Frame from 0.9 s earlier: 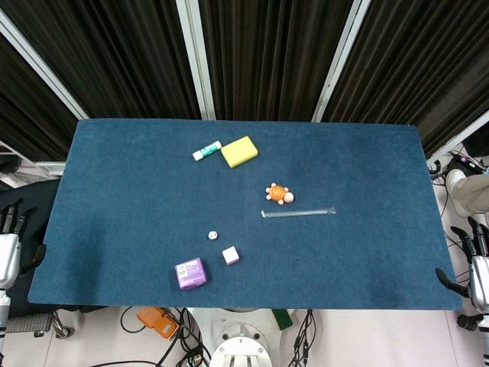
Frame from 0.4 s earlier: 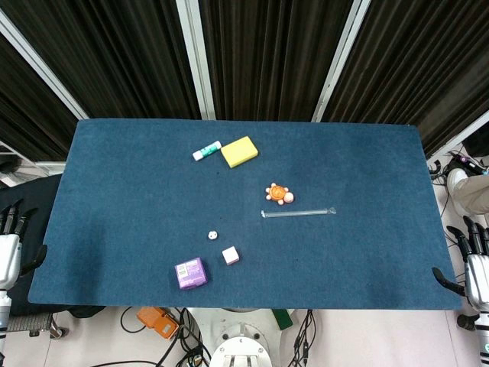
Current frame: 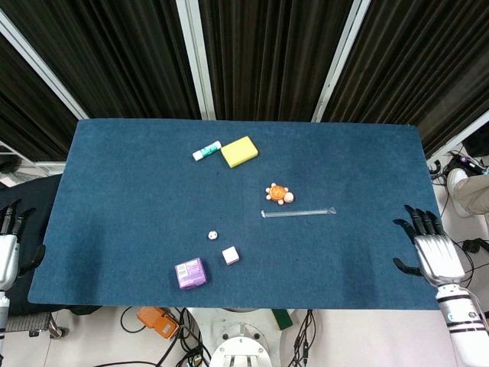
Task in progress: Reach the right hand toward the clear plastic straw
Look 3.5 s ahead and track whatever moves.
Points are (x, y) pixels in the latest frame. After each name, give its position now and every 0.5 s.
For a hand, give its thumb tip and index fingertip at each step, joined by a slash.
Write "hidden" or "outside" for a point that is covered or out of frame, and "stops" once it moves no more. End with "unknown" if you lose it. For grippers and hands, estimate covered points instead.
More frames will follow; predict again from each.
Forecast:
clear plastic straw: (299, 213) (299, 213) (299, 213) (299, 213) (299, 213) (295, 209) (291, 195) (289, 177)
right robot hand: (395, 260)/(394, 222) (333, 231)/(325, 204) (316, 222)/(310, 202) (307, 218)/(305, 206) (305, 216)/(303, 209) (301, 213)/(299, 205) (297, 199)/(296, 192) (295, 182)/(296, 174)

